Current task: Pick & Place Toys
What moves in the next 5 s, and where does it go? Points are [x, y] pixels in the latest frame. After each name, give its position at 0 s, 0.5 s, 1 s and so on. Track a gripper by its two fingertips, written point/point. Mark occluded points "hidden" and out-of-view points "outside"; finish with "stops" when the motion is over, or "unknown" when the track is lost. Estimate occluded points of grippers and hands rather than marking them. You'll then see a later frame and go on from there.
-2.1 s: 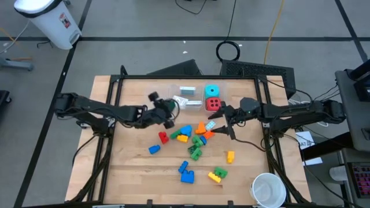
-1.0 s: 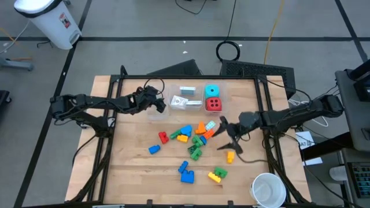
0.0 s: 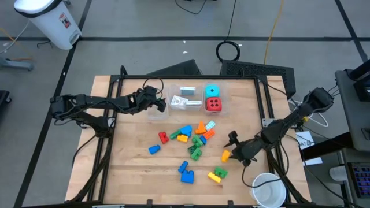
yellow block: [225, 155] [220, 149] [214, 143] [209, 137] [201, 123] [198, 118] [197, 116] [190, 106] [166, 94] [154, 94] [157, 99]
robot's left gripper: [155, 93]/[166, 99] [156, 94]/[166, 100] [157, 94]/[167, 100] [178, 105]/[183, 113] [191, 114]/[195, 123] [199, 112]/[203, 121] [200, 116]/[202, 119] [194, 102]/[195, 105] [163, 93]/[166, 94] [154, 94]/[158, 95] [153, 93]/[158, 94]
robot's right gripper: [228, 157]/[223, 148] [223, 156]/[219, 149] [219, 156]/[217, 153] [207, 139]/[206, 135] [197, 124]/[197, 120] [196, 120]/[197, 116] [196, 120]/[197, 116] [202, 117]/[205, 109] [211, 114]/[214, 105] [211, 110]/[214, 102] [211, 110]/[214, 103]

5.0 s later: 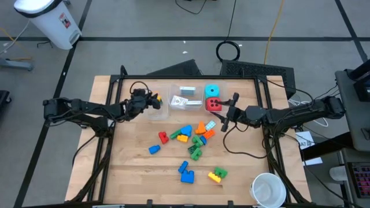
yellow block: [157, 99] [153, 113] stops
pale turquoise brick: [210, 125] [210, 125] [210, 125] [210, 125] [209, 125] [209, 125] [209, 133] [210, 139] [209, 139] [208, 131] [209, 129]
orange rectangular brick: [209, 134] [209, 134] [209, 134] [208, 135] [208, 141] [209, 143] [210, 145] stops
robot's left gripper: [153, 93]/[158, 94] [157, 90]/[165, 93] [161, 92]/[168, 97] stops
robot's right gripper: [211, 110]/[214, 103] [210, 114]/[212, 106] [212, 132]/[212, 125] [210, 139]/[209, 132] [212, 148]/[210, 141] [208, 130]/[209, 123] [208, 138]/[208, 132] [211, 140]/[209, 133] [212, 142]/[210, 137] [210, 135]/[210, 133] [208, 128]/[208, 126]

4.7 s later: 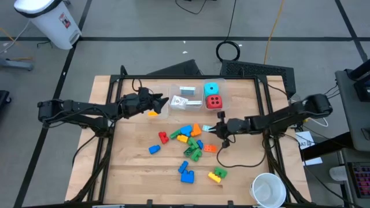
pale turquoise brick: [209, 129] [209, 129] [205, 129] [203, 132] [202, 134] [202, 135] [203, 133] [205, 124] [204, 119] stops
robot's left gripper: [163, 94]/[169, 98] [163, 94]/[169, 97] [163, 94]/[169, 98] [163, 94]/[169, 98] [163, 94]/[169, 98] [163, 94]/[169, 98] [163, 94]/[169, 98] [166, 98]/[171, 102] [180, 112]/[183, 118] [201, 115]/[205, 123] [203, 118]/[205, 121]
robot's right gripper: [208, 131]/[208, 130] [208, 130]/[209, 123] [208, 133]/[209, 126] [209, 132]/[209, 130] [204, 139]/[204, 130] [202, 139]/[202, 133] [203, 138]/[203, 135] [203, 126]/[203, 123] [201, 121]/[201, 118] stops

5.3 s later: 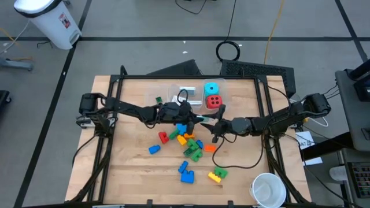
pale turquoise brick: [202, 119] [171, 100] [153, 103] [154, 104] [155, 105] hidden hidden hidden [154, 105] stops
orange rectangular brick: [210, 148] [210, 148] [210, 148] [210, 148] [210, 148] [209, 151] [208, 148] [205, 133] [203, 123] [202, 118] [200, 114]
robot's left gripper: [203, 116]/[203, 117] [171, 100]/[172, 101] [152, 102]/[156, 103] [151, 100]/[161, 103] [159, 102]/[168, 106] [160, 103]/[168, 107] [160, 103]/[169, 107] [178, 109]/[182, 115] [202, 117]/[205, 125] [205, 119]/[208, 125] [204, 119]/[205, 121]
robot's right gripper: [201, 123]/[202, 117] [208, 120]/[211, 110] [208, 119]/[211, 109] [208, 128]/[210, 117] [212, 152]/[212, 142] [211, 153]/[210, 146] [210, 149]/[209, 146] [207, 134]/[208, 131] [207, 125]/[208, 121] [208, 122]/[209, 118] [207, 125]/[209, 119]

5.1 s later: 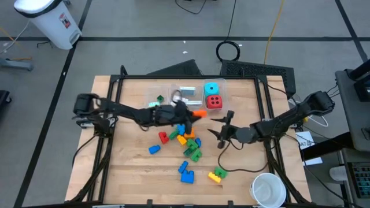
orange rectangular brick: [199, 113] [162, 102] [158, 100] [158, 108] [158, 111] stops
green notched block: [220, 172] [220, 172] [220, 172] [220, 172] [220, 172] [220, 169] [219, 165] [214, 161] [209, 158] [210, 156] [212, 151]
robot's left gripper: [200, 114]/[201, 117] [163, 102]/[166, 104] [158, 101]/[161, 102] [156, 100]/[164, 103] [157, 101]/[166, 105] stops
robot's right gripper: [208, 128]/[210, 119] [213, 130]/[215, 120] [213, 129]/[215, 120] [213, 129]/[215, 120] [213, 150]/[213, 140] [220, 176]/[219, 166] [221, 168]/[220, 160] [218, 160]/[217, 156] [213, 154]/[213, 146] [208, 164]/[207, 154] [217, 151]/[218, 141]

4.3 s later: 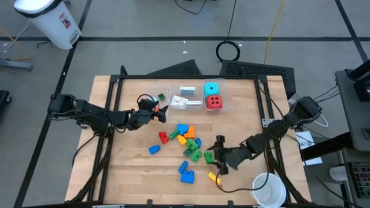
green notched block: [209, 158] [211, 153] [213, 148] [215, 143] [217, 141] [218, 139] [215, 137] [210, 135] [205, 133] [203, 132] [200, 125]
robot's left gripper: [160, 102]/[168, 106] [160, 101]/[168, 105] [160, 101]/[168, 105] [160, 101]/[168, 104] [160, 102]/[169, 106] [160, 102]/[169, 106] [162, 103]/[170, 107] [177, 111]/[181, 119] [199, 126]/[201, 139] [200, 124]/[202, 135] [200, 127]/[201, 132]
robot's right gripper: [207, 162]/[207, 151] [214, 158]/[213, 148] [220, 152]/[219, 143] [210, 149]/[209, 140] [213, 148]/[211, 139] [219, 143]/[218, 136] [218, 140]/[218, 137] [204, 133]/[204, 129] stops

